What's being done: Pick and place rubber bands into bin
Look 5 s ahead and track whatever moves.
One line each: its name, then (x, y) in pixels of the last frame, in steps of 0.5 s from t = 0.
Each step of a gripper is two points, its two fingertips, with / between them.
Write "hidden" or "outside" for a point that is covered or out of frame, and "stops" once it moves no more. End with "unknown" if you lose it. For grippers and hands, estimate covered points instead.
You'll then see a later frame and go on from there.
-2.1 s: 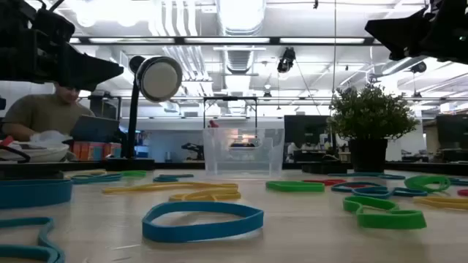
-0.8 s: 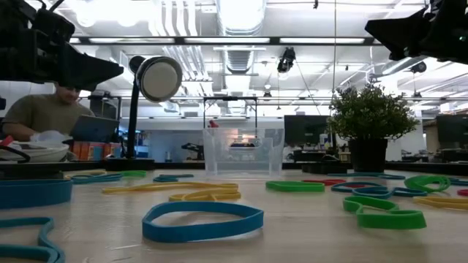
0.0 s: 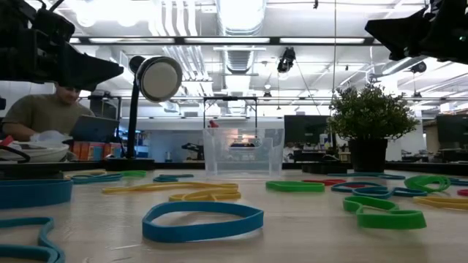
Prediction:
robot's left gripper: (121, 79)/(117, 77) (122, 70)/(118, 68) (123, 56)/(119, 54) (123, 58)/(119, 55) (123, 54)/(119, 51) (121, 34)/(117, 29) (120, 31)/(115, 25) outside outside outside (131, 6)/outside
robot's right gripper: (365, 25)/(364, 27) (365, 25)/(364, 27) (365, 25)/(364, 27) (365, 25)/(364, 27) (366, 24)/(363, 28) (370, 14)/(367, 19) outside outside outside outside outside

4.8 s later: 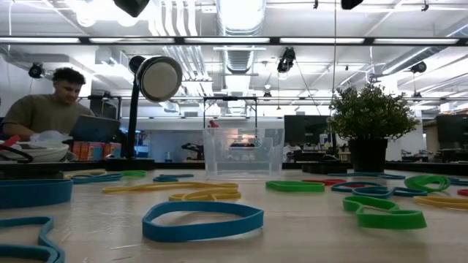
wide black rubber band: (29, 175) (29, 175) (29, 175) (29, 175) (29, 175) (29, 175) (33, 172) (109, 119) (204, 54) (242, 99) (250, 136)
robot's left gripper: outside (122, 51)/(111, 44) (82, 110)/(71, 110) (55, 153)/(46, 154) (68, 162)/(56, 165) (59, 177)/(46, 181) (58, 176)/(57, 176) (140, 100)/(140, 100) (225, 23)/(225, 24) (250, 70)/(250, 70) (245, 117)/(245, 117)

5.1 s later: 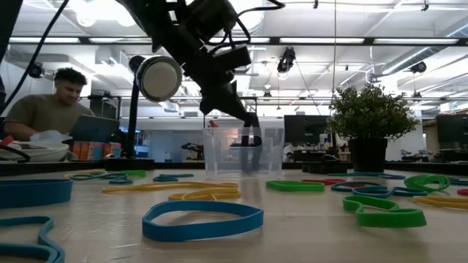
wide black rubber band: (251, 142) (255, 153) (260, 164) (262, 169) stops
robot's left gripper: (243, 118)/(243, 118) (242, 110)/(242, 115) (214, 61)/(213, 61) (181, 24)/(177, 19) (174, 35)/(169, 32) (173, 27)/(167, 23) (172, 29)/(167, 25) stops
robot's right gripper: outside outside (327, 80)/(326, 79) (309, 115)/(311, 114) (318, 138)/(320, 135) (343, 156)/(339, 151) (337, 162)/(330, 158) (338, 168)/(332, 164) (332, 169)/(327, 166) (334, 175)/(329, 172) (333, 174)/(331, 172)

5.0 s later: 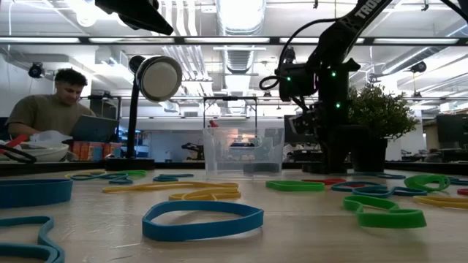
wide black rubber band: (324, 168) (323, 167) (316, 129) (277, 66) (248, 95) (253, 124) (244, 149) (243, 166) stops
robot's left gripper: (171, 31)/(166, 27) (171, 31)/(166, 27) (172, 31)/(167, 26) (173, 29)/(168, 24) (173, 29)/(168, 24) (171, 31)/(167, 26) (163, 41)/(158, 37) (119, 107)/(111, 108) (130, 134)/(128, 138) (136, 165)/(133, 169) (132, 176)/(131, 177)
robot's right gripper: (333, 174)/(331, 172) (331, 167)/(331, 167) (305, 93)/(305, 93) (272, 35)/(272, 35) (241, 67)/(241, 67) (239, 90)/(239, 90) (253, 102)/(250, 102) (270, 66)/(264, 68) (305, 33)/(295, 41) (331, 41)/(318, 50) (337, 56)/(326, 62)

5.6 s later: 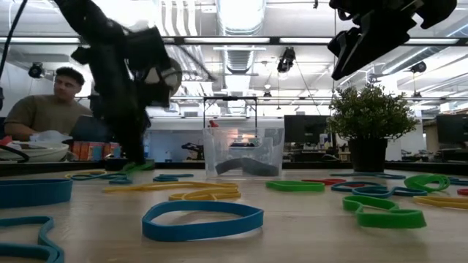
green rubber band: (137, 168) (183, 102) (218, 89) (238, 114) (254, 133) (259, 164) stops
robot's left gripper: (143, 161)/(143, 161) (195, 87)/(195, 87) (228, 71)/(228, 71) (248, 99)/(248, 99) (247, 108)/(248, 110) (243, 92)/(244, 93) (220, 45)/(218, 42) (200, 43)/(197, 39) (198, 50)/(194, 46) stops
robot's right gripper: (344, 74)/(335, 78) (341, 78)/(334, 81) (345, 87)/(339, 89) (348, 92)/(342, 94) (349, 94)/(344, 96) (374, 134)/(370, 133) (348, 145)/(346, 143) (351, 171)/(348, 169) (341, 173)/(339, 172) (348, 185)/(347, 185) (350, 177)/(350, 177)

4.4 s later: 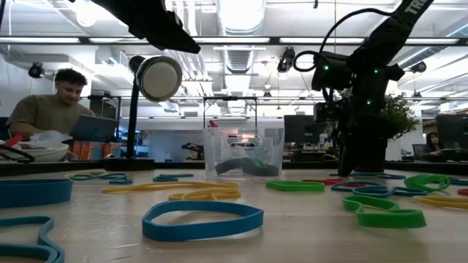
thin blue rubber band: (366, 175) (367, 175) (330, 144) (271, 111) (249, 127) (247, 141) (245, 154) (244, 160) stops
robot's left gripper: (198, 50)/(194, 46) (198, 50)/(194, 46) (198, 50)/(194, 46) (198, 50)/(194, 46) (195, 48)/(190, 43) (194, 48)/(189, 43) (177, 70)/(172, 66) (139, 127)/(132, 129) (118, 151)/(112, 155) (119, 157)/(114, 159) (114, 174)/(109, 177)
robot's right gripper: (347, 184)/(345, 184) (352, 181)/(352, 181) (310, 121)/(310, 121) (255, 50)/(255, 50) (238, 97)/(238, 97) (241, 104)/(241, 104) (246, 105)/(244, 106) (270, 103)/(266, 106) (299, 85)/(293, 88) (336, 64)/(329, 69) (388, 83)/(381, 88)

